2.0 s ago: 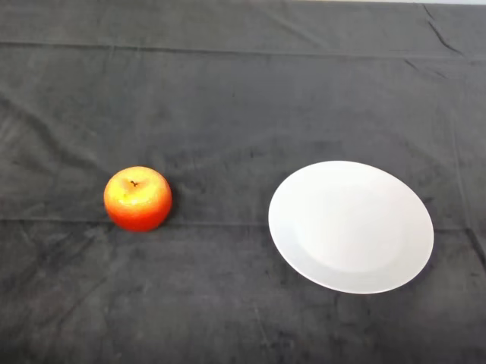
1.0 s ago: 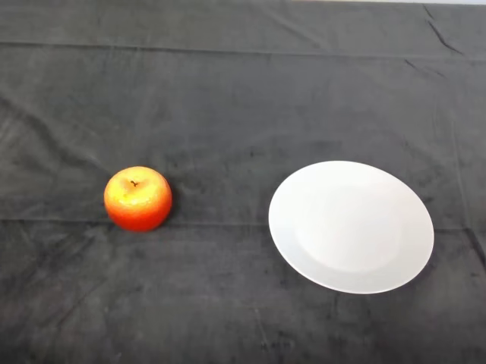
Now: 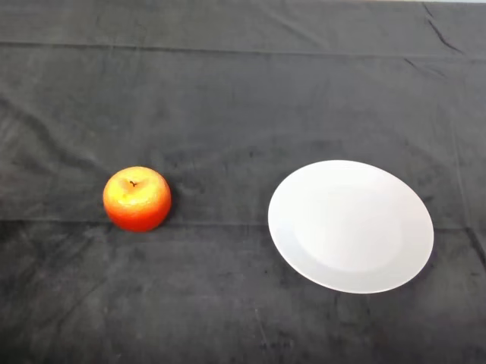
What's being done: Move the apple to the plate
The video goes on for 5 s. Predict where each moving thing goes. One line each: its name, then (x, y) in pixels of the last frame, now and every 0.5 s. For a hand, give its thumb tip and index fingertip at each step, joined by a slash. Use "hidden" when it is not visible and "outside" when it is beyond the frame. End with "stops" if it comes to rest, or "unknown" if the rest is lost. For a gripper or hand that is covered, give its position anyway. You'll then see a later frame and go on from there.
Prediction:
red and yellow apple: (137, 199) (137, 199) (137, 199) (137, 199) (137, 199) (156, 204) (188, 190) (220, 175) (264, 181) (293, 206) (312, 217)
black robot hand: outside (43, 218)/(0, 144) (102, 231)/(16, 133) (134, 243)/(64, 130) (172, 253)/(119, 127) (183, 240)/(178, 165) (210, 230)/(214, 160) (239, 218)/(250, 145) (274, 227)/(298, 152) (296, 253)/(332, 184) (309, 265)/(355, 199)

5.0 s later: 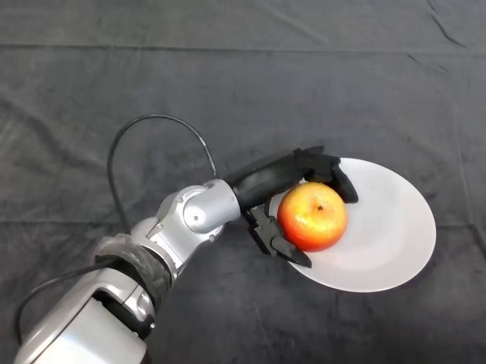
black robot hand: (309, 265)/(355, 199) (310, 265)/(364, 146) (276, 253)/(326, 122) (207, 196)/(216, 39) (174, 174)/(147, 7) (121, 179)/(61, 24) (73, 187)/(0, 49) (15, 177)/(0, 68) outside outside outside

